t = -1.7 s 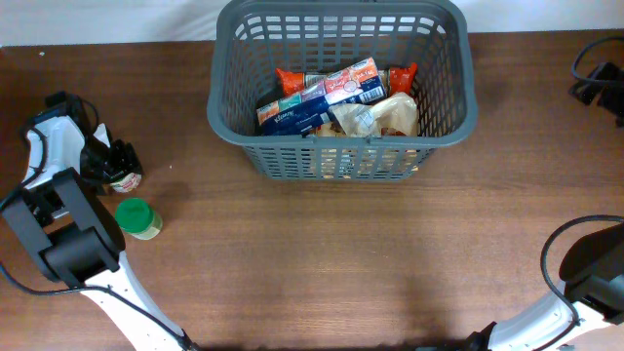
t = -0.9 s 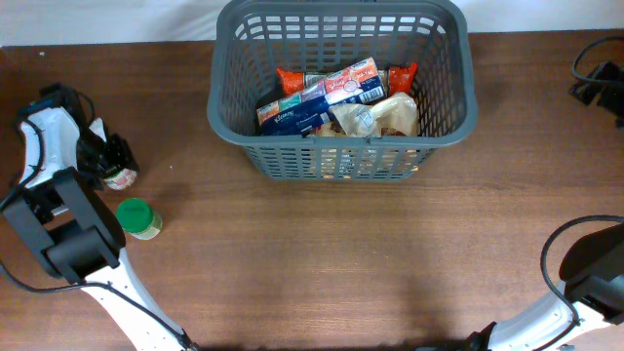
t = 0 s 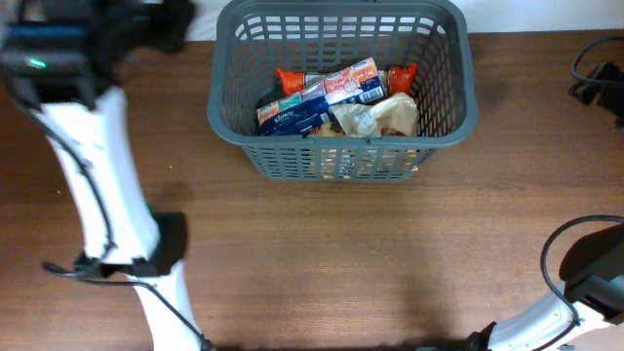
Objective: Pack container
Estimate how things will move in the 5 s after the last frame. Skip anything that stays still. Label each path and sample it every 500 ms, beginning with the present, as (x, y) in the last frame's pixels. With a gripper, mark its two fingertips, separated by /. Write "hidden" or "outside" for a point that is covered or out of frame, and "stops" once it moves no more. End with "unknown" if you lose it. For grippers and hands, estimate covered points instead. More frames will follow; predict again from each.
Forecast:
left gripper: (187, 4)/(156, 16) (297, 79)/(266, 91) (325, 115)/(294, 128) (319, 124)/(280, 137) (228, 66)/(215, 103) (117, 136)/(57, 156) (171, 197)/(110, 217) (168, 209)/(115, 227) (164, 217)/(118, 232) (162, 217)/(121, 231) (160, 209)/(121, 224)

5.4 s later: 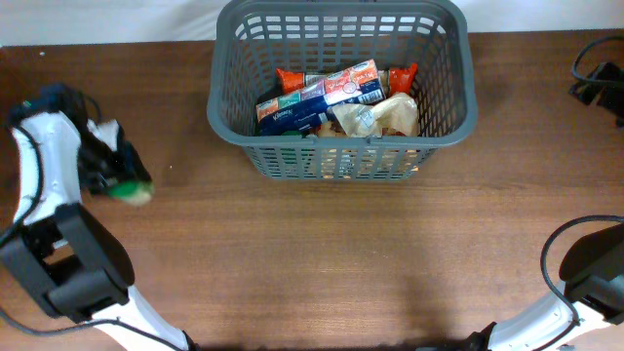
green-lidded jar with red and white label: (293, 148) (293, 148) (292, 148) (287, 148) (271, 146) stops
green-lidded jar with pale contents: (129, 185) (137, 10) (302, 39) hidden (296, 127) (299, 134) stops
left gripper: (151, 181)/(111, 196) (158, 14)/(119, 14) (324, 47)/(294, 71) (342, 112)/(309, 128) (327, 101)/(291, 125) (219, 43)/(211, 87) (91, 46)/(104, 92) (62, 57)/(80, 100) stops
right gripper: (571, 92)/(619, 126) (571, 92)/(619, 126) (571, 92)/(619, 126) (571, 92)/(619, 126) (571, 92)/(619, 126) (571, 92)/(619, 126) (571, 92)/(619, 126) (571, 92)/(619, 126) (554, 83)/(591, 120) (486, 68)/(493, 108) (482, 176)/(550, 178)

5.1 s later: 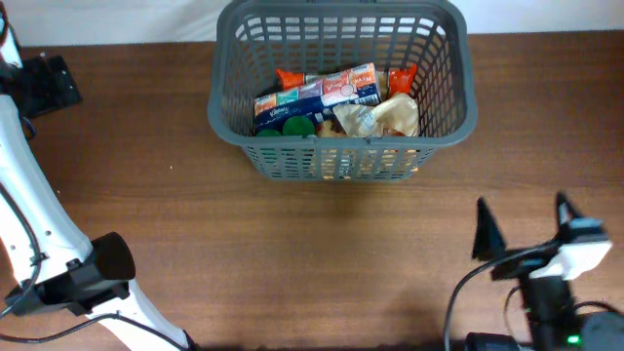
left gripper: (62, 57)/(80, 100) (62, 57)/(80, 100) (62, 57)/(80, 100) (62, 57)/(80, 100) (85, 66)/(100, 111) (146, 106)/(172, 144) (60, 126)/(163, 119) (140, 194)/(214, 192) (157, 213)/(224, 211) stops
right gripper: (482, 198)/(562, 192) (444, 219)/(506, 218) (441, 222)/(500, 221) stops

